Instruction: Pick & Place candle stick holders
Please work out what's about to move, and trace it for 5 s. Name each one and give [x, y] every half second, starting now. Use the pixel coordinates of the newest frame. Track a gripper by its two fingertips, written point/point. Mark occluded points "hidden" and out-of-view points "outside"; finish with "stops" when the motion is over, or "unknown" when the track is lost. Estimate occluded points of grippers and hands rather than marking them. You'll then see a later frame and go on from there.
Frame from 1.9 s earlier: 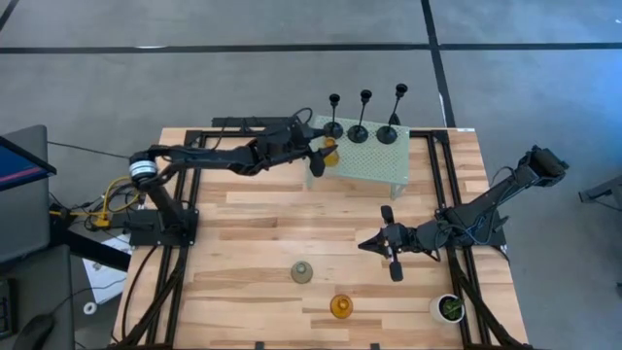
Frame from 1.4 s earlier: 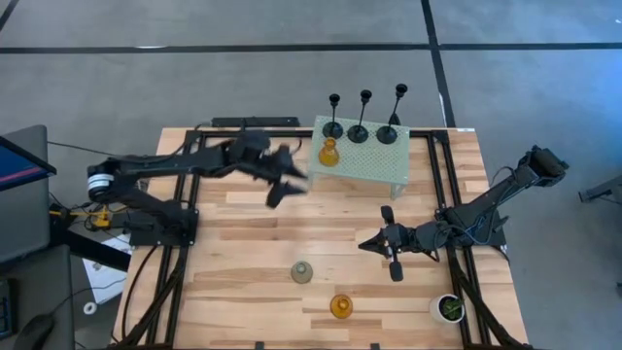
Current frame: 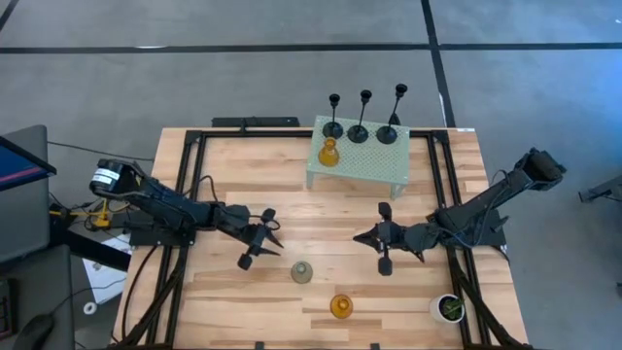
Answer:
clear glass candle holder: [302, 272] [302, 272] [302, 272] [303, 272] [304, 272] [304, 272] [305, 272] [305, 271] [306, 266] [320, 241] [326, 233]
robot's left gripper: [283, 248]/[280, 255] [289, 250]/[286, 257] [291, 246]/[288, 254] [296, 255]/[287, 270] [311, 264]/[299, 281] [312, 266]/[301, 282] [312, 265]/[302, 281] [311, 265]/[306, 275] [312, 262]/[308, 270] [321, 232]/[320, 240] [342, 211]/[342, 219]

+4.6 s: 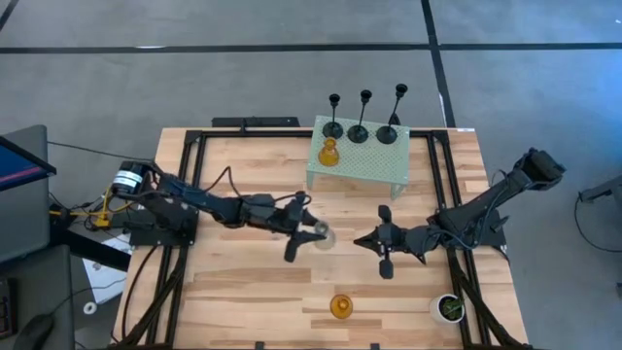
clear glass candle holder: [324, 235] [326, 233] [329, 231] [331, 228] [326, 243] [323, 244] [322, 244] [322, 245] [327, 245] [338, 227] [351, 185]
robot's left gripper: [327, 228]/[325, 237] [345, 207]/[345, 216] [346, 208]/[346, 217] [338, 221]/[337, 230] [331, 237]/[329, 246] [327, 238]/[326, 246] [327, 239]/[326, 247] [328, 237]/[327, 247] [329, 231]/[326, 246] [314, 220]/[310, 238] [302, 228]/[299, 241]
robot's right gripper: [354, 242]/[354, 242] [362, 234]/[362, 234] [360, 233]/[360, 233] [358, 235]/[358, 235] [348, 241]/[348, 240] [330, 252]/[328, 241] [327, 244]/[327, 243] [328, 243]/[328, 242] [331, 241]/[331, 241] [345, 228]/[345, 228] [353, 176]/[353, 176]

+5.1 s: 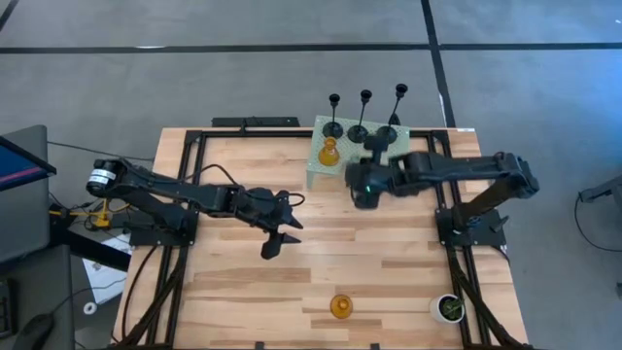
clear glass candle holder: [354, 177] [357, 163] hidden hidden hidden hidden hidden hidden [355, 160] stops
robot's right gripper: [354, 166]/[354, 166] [360, 150]/[360, 150] [360, 150]/[360, 150] [357, 151]/[357, 150] [355, 157]/[356, 150] [353, 154]/[356, 142] [350, 165]/[350, 164] [352, 166]/[352, 166] [349, 185]/[349, 185] [349, 180]/[349, 180] [352, 167]/[352, 167]

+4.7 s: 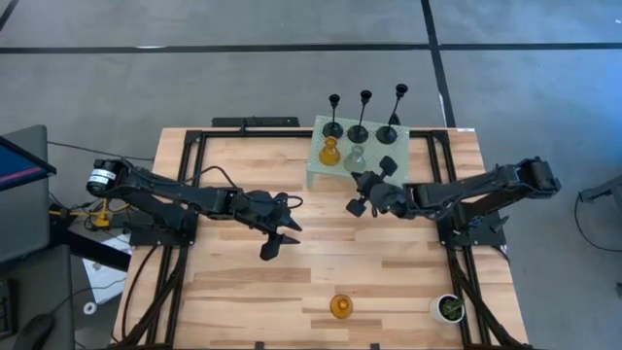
robot's left gripper: [301, 230]/[299, 242] [301, 230]/[299, 242] [301, 230]/[299, 242] [301, 230]/[299, 242] [302, 231]/[299, 242] [294, 252]/[288, 263] [294, 261]/[287, 272] [293, 267]/[285, 278] stops
robot's right gripper: [351, 173]/[351, 173] [353, 164]/[353, 164] [355, 159]/[355, 159] [359, 179]/[359, 179] [385, 213]/[385, 213] [385, 248]/[385, 248] [376, 288]/[376, 288] [367, 302]/[367, 302] [368, 288]/[368, 288] [363, 282]/[362, 277] [357, 296]/[352, 279]

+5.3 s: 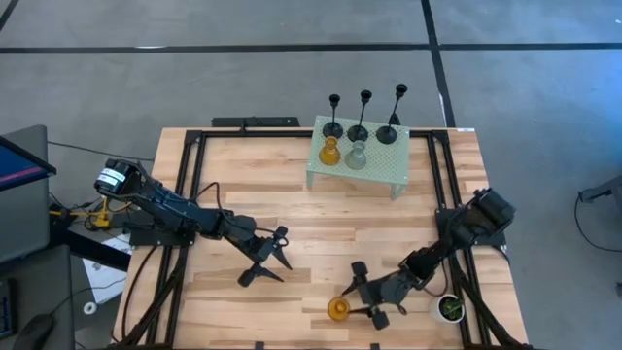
amber glass candle holder: [338, 308] [338, 309] [338, 300] [338, 291] [346, 265] [365, 214] [383, 170] [385, 163] stops
robot's right gripper: [347, 313]/[342, 297] [341, 321]/[334, 305] [339, 316]/[335, 307] [333, 305]/[330, 297] [342, 268]/[341, 259] [365, 204]/[368, 196] [379, 165]/[385, 160] [381, 155]/[388, 151] stops

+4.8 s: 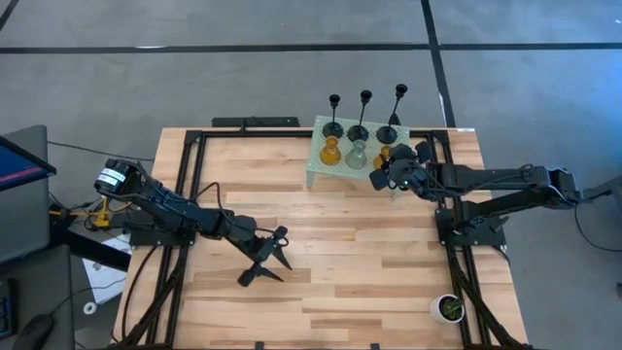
robot's right gripper: [381, 154]/[389, 150] [381, 154]/[392, 147] [382, 152]/[395, 145] [381, 153]/[393, 145] [377, 151]/[390, 143] [371, 164]/[382, 156] [368, 178]/[369, 178] [368, 166]/[368, 166] [367, 163]/[367, 163] [370, 159]/[370, 159] [377, 158]/[377, 158]

